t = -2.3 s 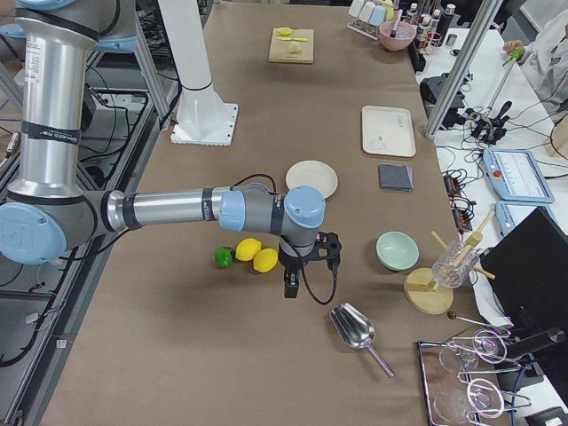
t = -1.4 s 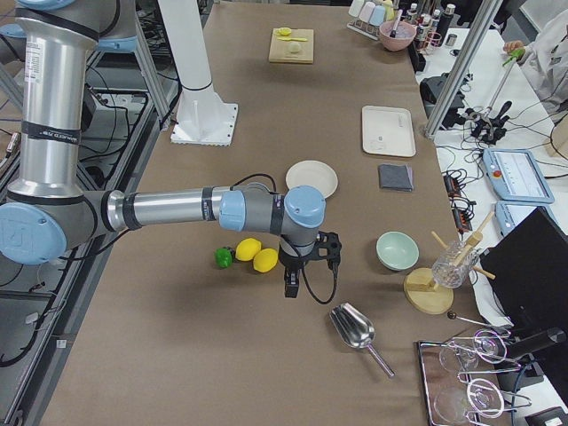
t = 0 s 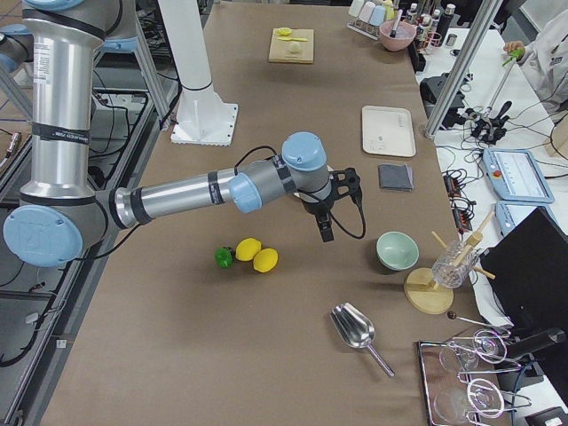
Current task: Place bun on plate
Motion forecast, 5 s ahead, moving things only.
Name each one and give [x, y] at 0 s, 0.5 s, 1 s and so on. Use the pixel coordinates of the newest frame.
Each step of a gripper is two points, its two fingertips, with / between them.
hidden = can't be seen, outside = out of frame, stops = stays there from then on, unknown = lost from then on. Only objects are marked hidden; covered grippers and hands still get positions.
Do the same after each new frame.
round cream plate: [311, 179] [311, 179] [311, 179] [311, 179] [311, 179] [311, 163] [311, 145] [308, 135] [304, 124] [302, 119] [302, 119]
robot's left gripper: outside outside outside/[329, 0] outside/[329, 0] outside/[329, 0] outside/[329, 0] outside/[329, 0] outside/[329, 1] outside/[329, 1] outside/[329, 4] [326, 17]/[323, 23]
robot's right gripper: [323, 209]/[329, 236] [320, 188]/[322, 212] [317, 183]/[318, 204] [312, 193]/[313, 210] [308, 198]/[308, 203] [308, 188]/[308, 189] [309, 164]/[309, 165] [304, 135]/[304, 136] [298, 129]/[297, 131] [306, 121]/[302, 137] [318, 122]/[314, 139]

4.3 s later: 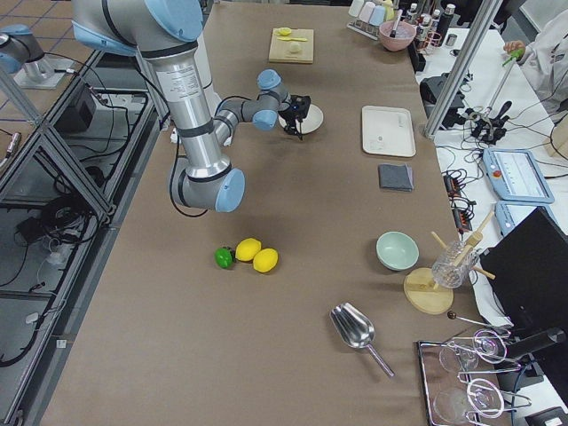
small pale bun: [295, 47] [295, 47] [295, 47] [295, 47] [295, 47] [300, 50] [307, 54] [312, 61] [308, 86] [305, 109] [306, 119]
robot's left gripper: outside/[329, 1] [330, 7]/[327, 13] [320, 26]/[317, 33] [303, 36]/[300, 43] [296, 43]/[294, 51] [295, 48]/[294, 52] [298, 52]/[298, 53] [312, 60]/[312, 62] [313, 89]/[313, 91] [303, 110]/[303, 114] [304, 107]/[304, 114]
robot's right gripper: [301, 124]/[298, 134] [311, 120]/[307, 137] [325, 128]/[323, 146] [330, 146]/[331, 167] [330, 156]/[331, 178] [330, 160]/[331, 182] [331, 170]/[332, 193] [322, 203]/[323, 229] [300, 245]/[303, 274] [295, 253]/[298, 282] [293, 254]/[296, 283]

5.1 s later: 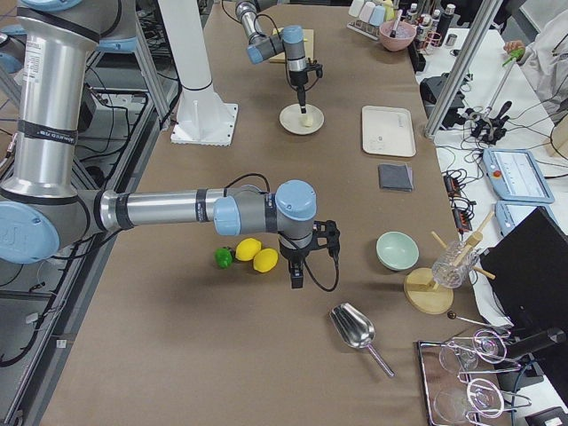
robot's left gripper: [305, 103]/[306, 111] [315, 69]/[315, 78] [332, 21]/[328, 31] outside outside outside stops
robot's right gripper: [293, 254]/[296, 283] [290, 257]/[292, 286] [283, 262]/[284, 292] [281, 265]/[281, 295] [280, 266]/[281, 296] [280, 265]/[280, 295] [279, 266]/[278, 296] stops

